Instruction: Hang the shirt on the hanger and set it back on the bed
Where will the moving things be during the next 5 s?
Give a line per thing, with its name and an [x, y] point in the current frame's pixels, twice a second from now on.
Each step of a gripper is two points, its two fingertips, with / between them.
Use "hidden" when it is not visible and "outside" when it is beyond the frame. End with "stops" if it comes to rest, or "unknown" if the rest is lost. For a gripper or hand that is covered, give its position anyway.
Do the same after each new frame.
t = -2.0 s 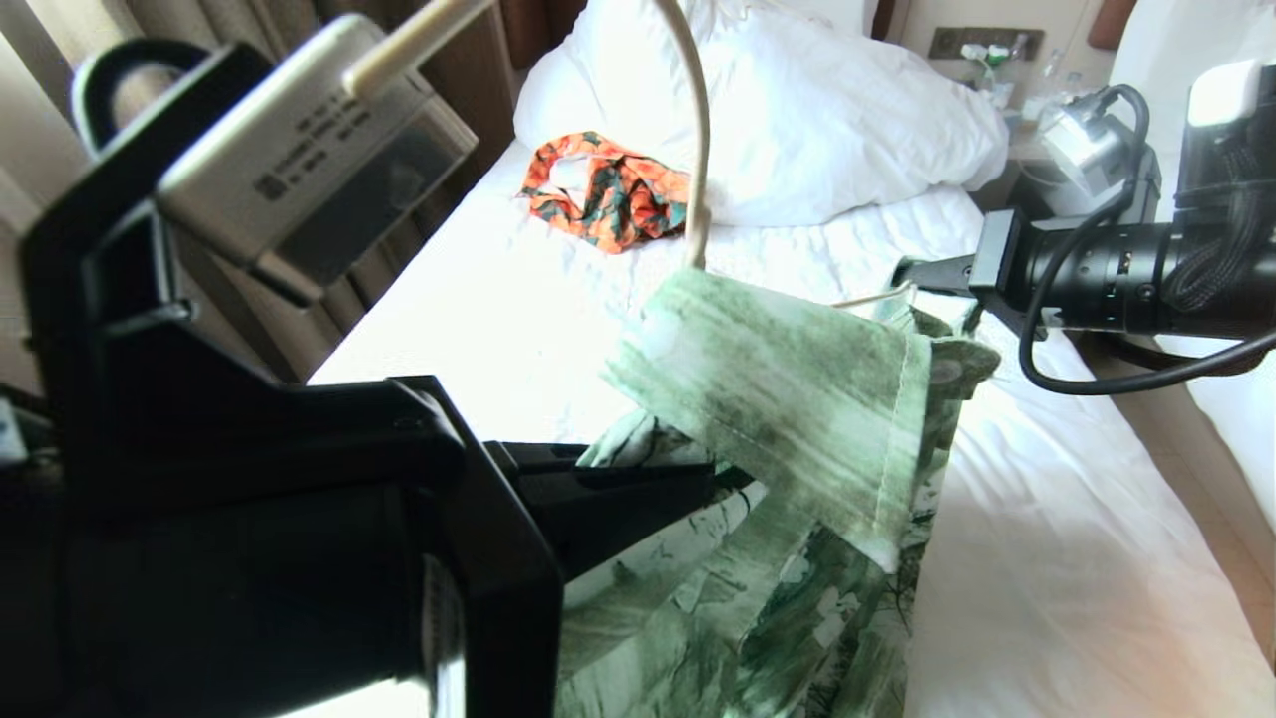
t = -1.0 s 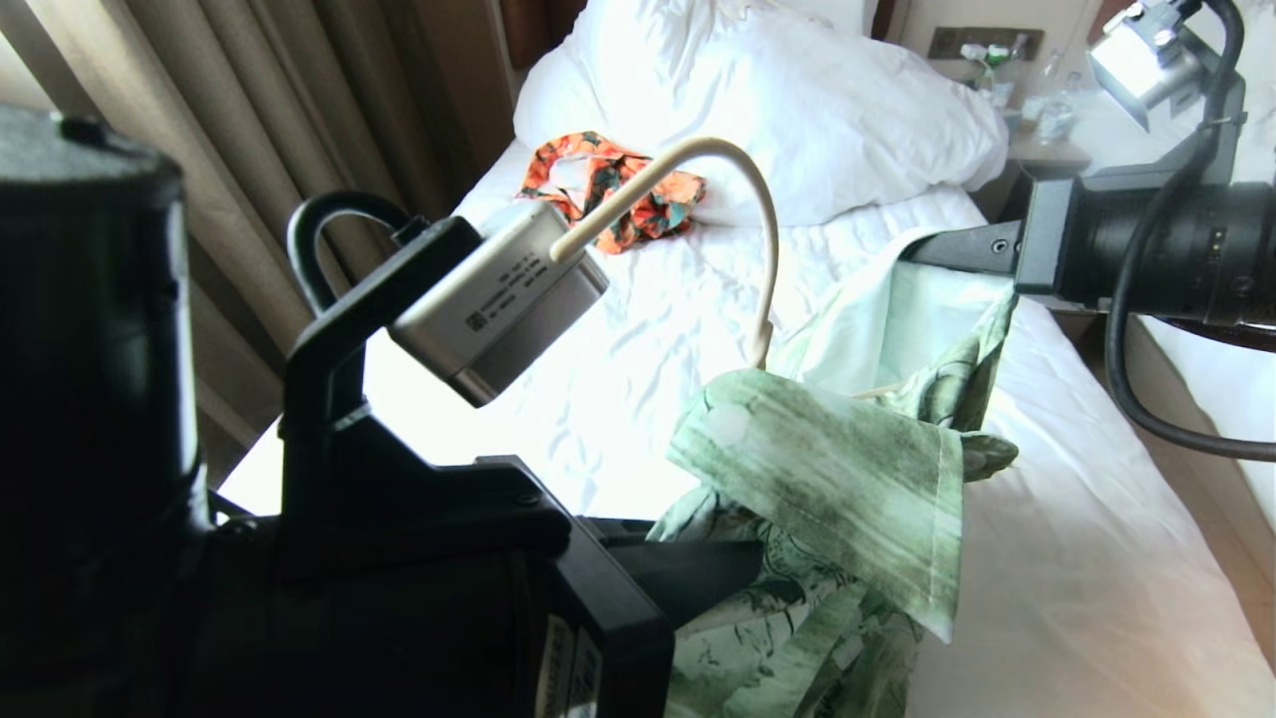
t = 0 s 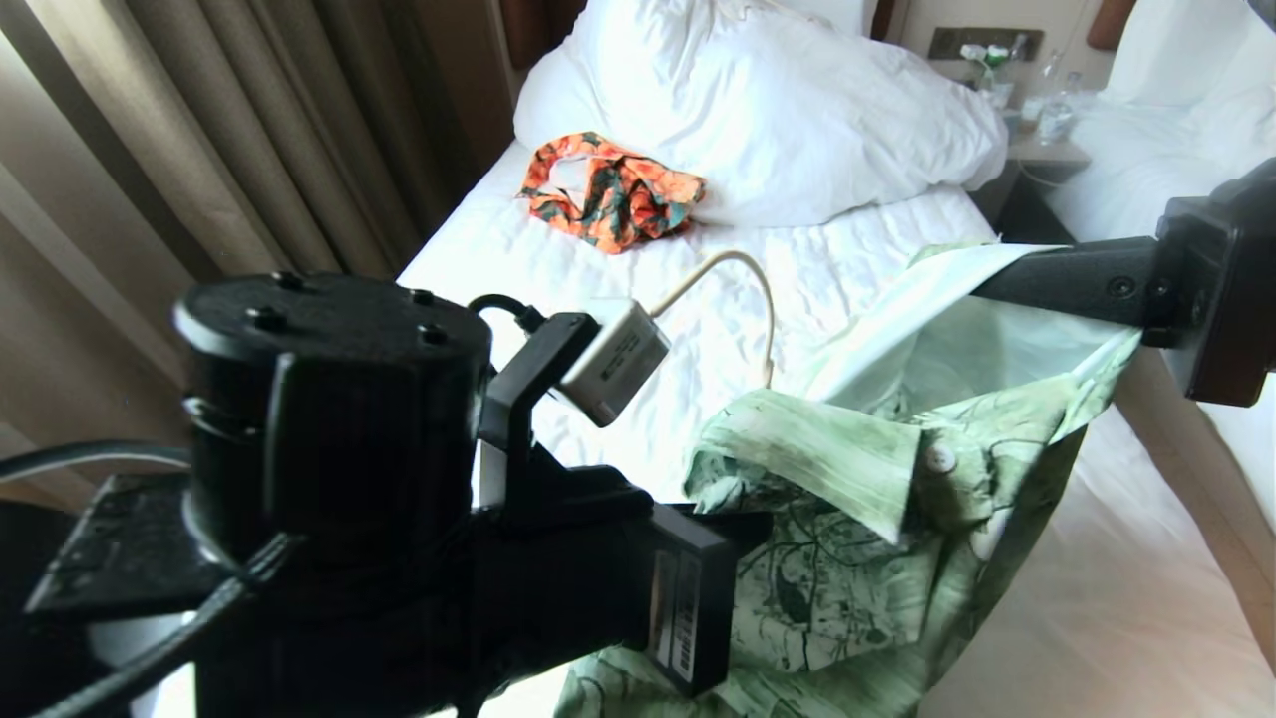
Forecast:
green patterned shirt: [873, 499] [873, 509] [861, 511] [861, 502] [878, 495] [896, 483] [921, 479] [957, 427] [961, 399] [974, 366] [980, 343]
beige clothes hanger: [758, 431] [717, 430] [710, 419] [761, 411] [821, 394] [841, 391] [873, 363] [902, 314] [917, 235] [934, 169] [913, 116]
robot's left gripper: [753, 516]/[761, 520] [706, 501]/[713, 504] [702, 508]/[710, 512] [735, 498]/[744, 503] [816, 495]/[826, 499] [821, 477]/[829, 480] [864, 448]/[874, 450] [897, 393]/[906, 395] [920, 299]/[930, 299] [947, 248]/[958, 247] [927, 174]/[938, 171]
robot's right gripper: [927, 255]/[928, 254] [956, 260]/[957, 259] [963, 269]/[965, 268] [943, 264]/[945, 263] [934, 252]/[935, 251] [952, 243]/[952, 242] [970, 247]/[971, 246] [1014, 191]/[1014, 191] [1076, 149]/[1075, 149] [1154, 120]/[1133, 114] outside/[1204, 87]

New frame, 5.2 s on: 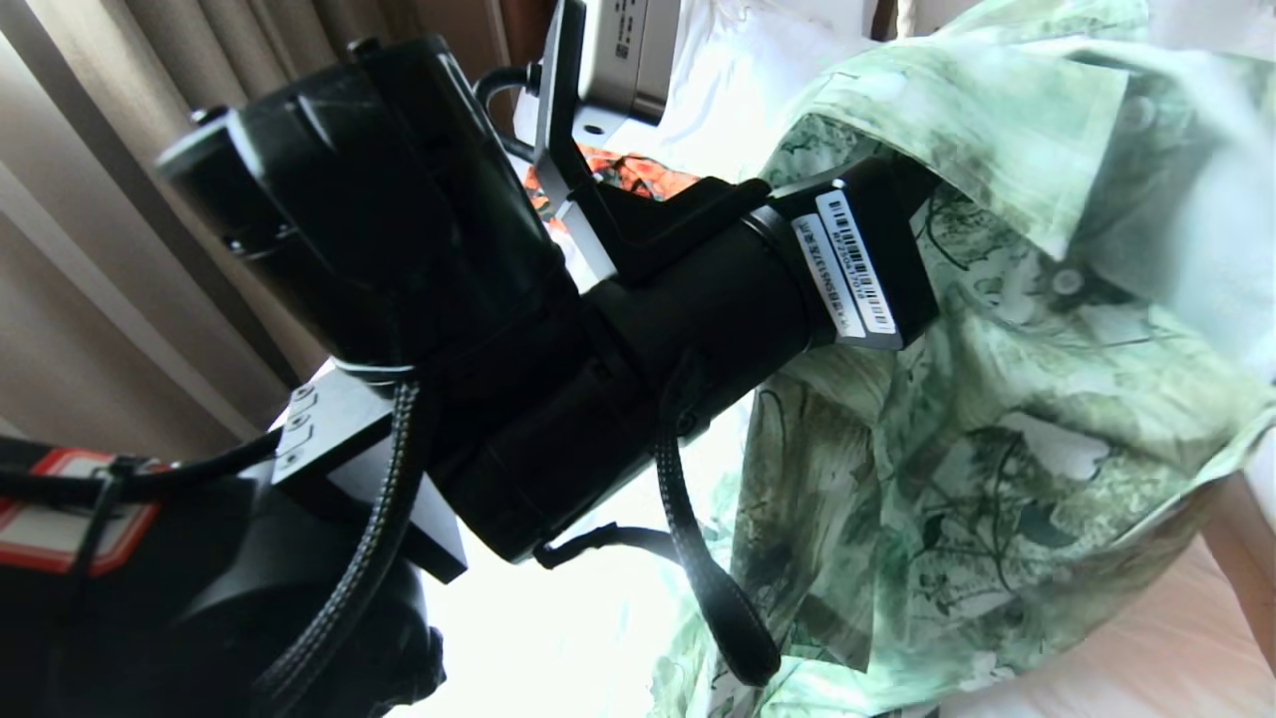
green patterned shirt: [981, 335] [905, 352] [901, 391] [901, 391] [901, 394] [901, 389] [898, 377] [890, 372] [882, 363] [874, 354] [885, 339]
beige clothes hanger: [901, 96] [899, 91] [921, 148] [921, 140] [919, 141] [914, 130] [906, 109] [904, 98] [913, 79] [922, 61] [927, 50]
robot's left gripper: [916, 170]/[928, 167] [917, 164]/[928, 161] [929, 218]/[940, 217] [930, 211]/[941, 210] [929, 210]/[940, 208] [926, 216]/[937, 214] [922, 178]/[935, 175] [914, 185]/[927, 182] [919, 180]/[932, 177] [866, 223]/[1000, 203] [756, 326]/[942, 355]
robot's right gripper: outside outside outside outside/[1204, 21] outside/[1096, 1] outside [786, 6]/[876, 1] [738, 2]/[785, 5] outside outside outside

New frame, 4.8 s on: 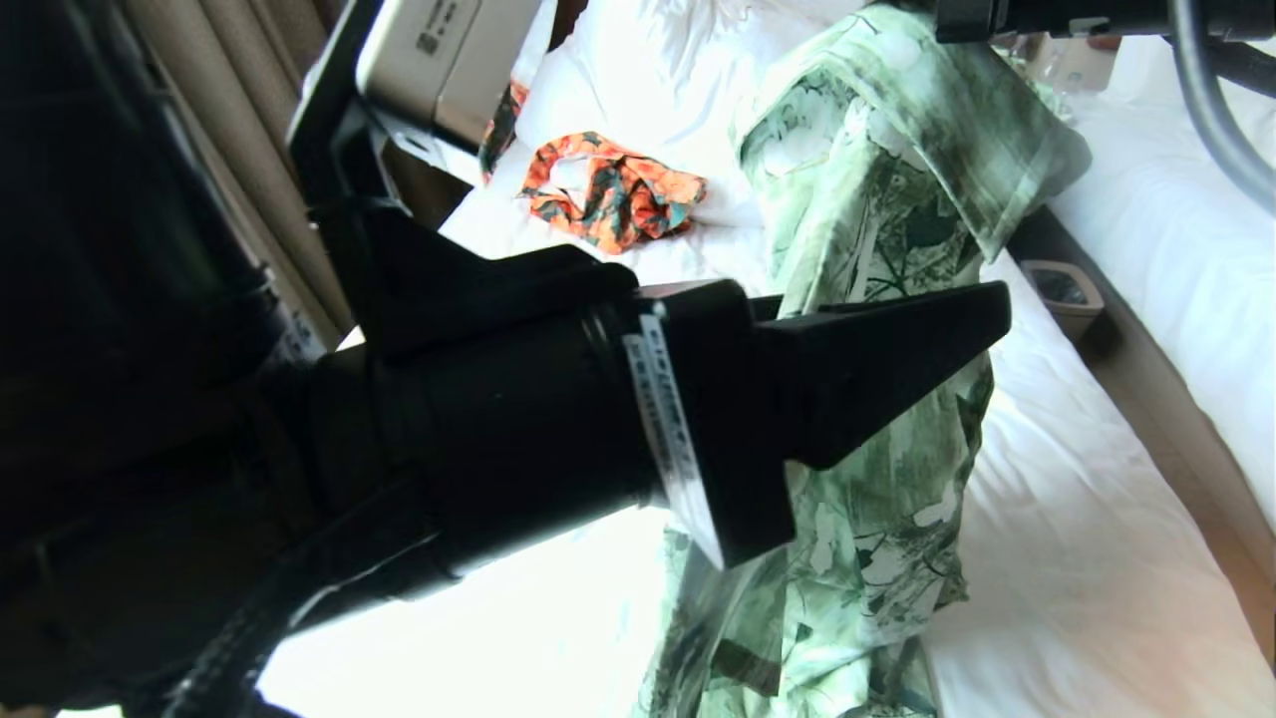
green patterned shirt: [869, 349] [909, 324] [949, 299] [987, 267] [996, 267] [1020, 309] [1007, 288] [984, 248] [1007, 288] [953, 284] [920, 270]
beige clothes hanger: [927, 50] hidden hidden hidden hidden hidden hidden hidden hidden [1037, 30] [1037, 35]
robot's left gripper: [812, 301]/[989, 313] [676, 312]/[784, 322] [516, 342]/[517, 342] [457, 334]/[458, 334] [436, 315]/[437, 316] [438, 321]/[439, 321] [455, 347]/[456, 348] [461, 351]/[462, 351] [455, 337]/[456, 337] [544, 354]/[546, 355] [615, 358]/[650, 367]

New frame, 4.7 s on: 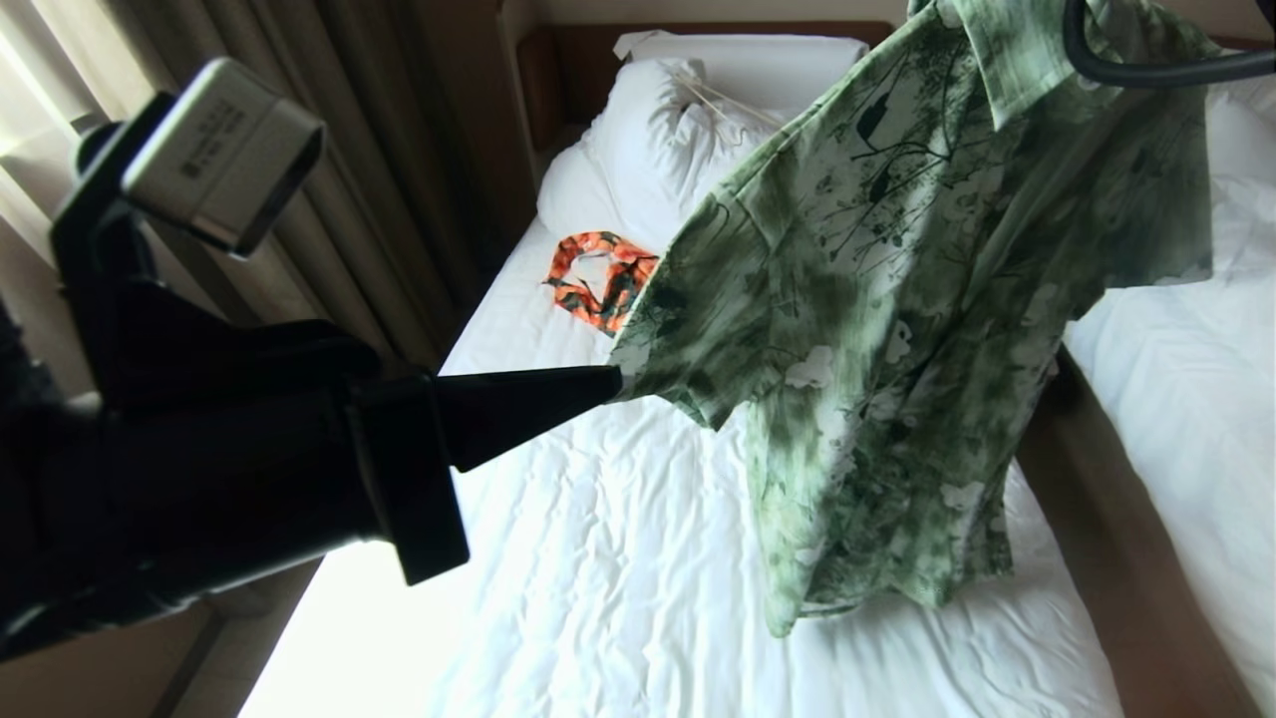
green patterned shirt: [921, 275] [919, 265] [917, 255] [915, 255] [917, 255] [917, 255] [912, 269] [911, 291] [917, 291] [910, 295] [890, 242]
beige clothes hanger: [1037, 30] [1037, 40] [1036, 48] [1033, 52] [1033, 52] [1030, 52] [1021, 61] [1001, 85] [1001, 90] [992, 92] [977, 16]
robot's left gripper: [607, 379]/[609, 380] [595, 352]/[654, 367] [617, 342]/[706, 361] [653, 352]/[749, 373] [686, 363]/[750, 378] [707, 374]/[709, 374] [676, 407]/[678, 408] [651, 425]/[653, 425] [621, 395]/[664, 404] [482, 407]/[527, 415] [237, 505]/[238, 505]

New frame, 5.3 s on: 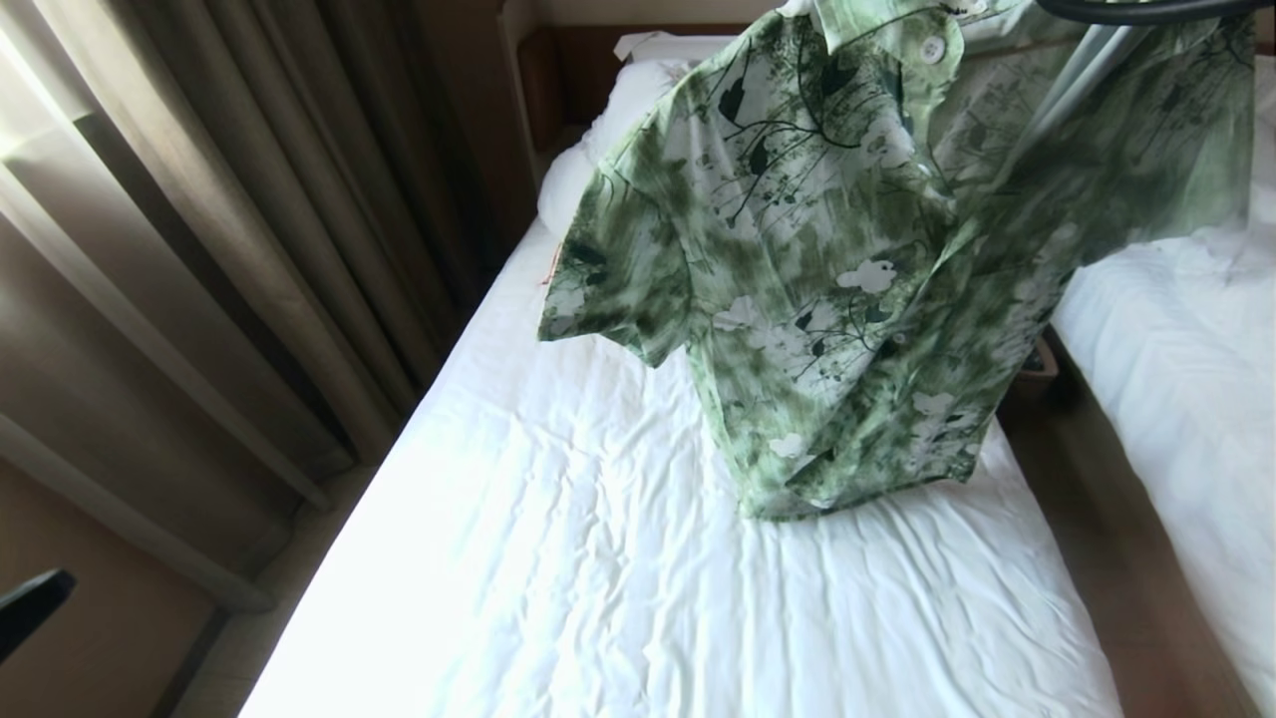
green patterned shirt: [893, 219] [904, 223] [907, 222] [909, 220] [917, 223] [917, 225] [889, 243] [859, 288] [852, 299] [847, 307] [841, 310]
beige clothes hanger: hidden hidden hidden hidden hidden hidden hidden [969, 40] [944, 73] [916, 108] [910, 121]
robot's left gripper: [60, 585]/[62, 585] outside outside outside outside outside outside outside [415, 270]/[415, 268] [772, 268]/[774, 267] [787, 295]/[837, 276]

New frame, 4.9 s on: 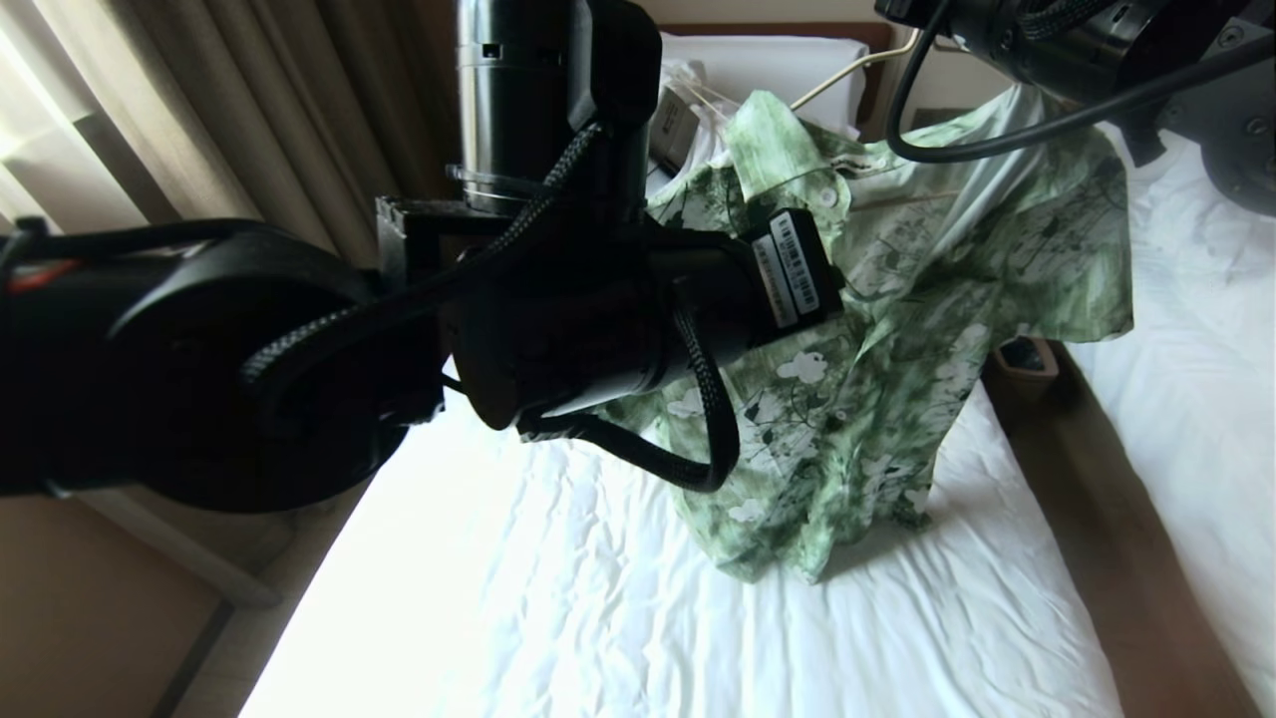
green patterned shirt: [841, 309] [836, 318] [830, 328] [835, 329] [835, 329] [837, 329] [849, 330] [823, 350] [805, 361] [802, 361] [795, 369]
beige clothes hanger: [909, 120] [914, 131] [918, 142] [928, 140] [924, 141] [925, 143] [917, 155] [886, 181] [864, 196] [862, 197] [852, 205]
robot's left gripper: [794, 298]/[833, 284] [700, 245]/[790, 193] [671, 188]/[773, 109] [701, 201]/[815, 121] [748, 165]/[768, 150] [749, 172]/[751, 170] [617, 245]/[619, 244] [529, 302]/[531, 301] [622, 359]/[661, 342] [674, 369]/[749, 344] [672, 344]/[759, 322]
robot's right gripper: outside outside outside outside outside outside outside [854, 36]/[861, 37] [828, 54]/[835, 55] [825, 60]/[832, 61] [814, 72]/[821, 73]

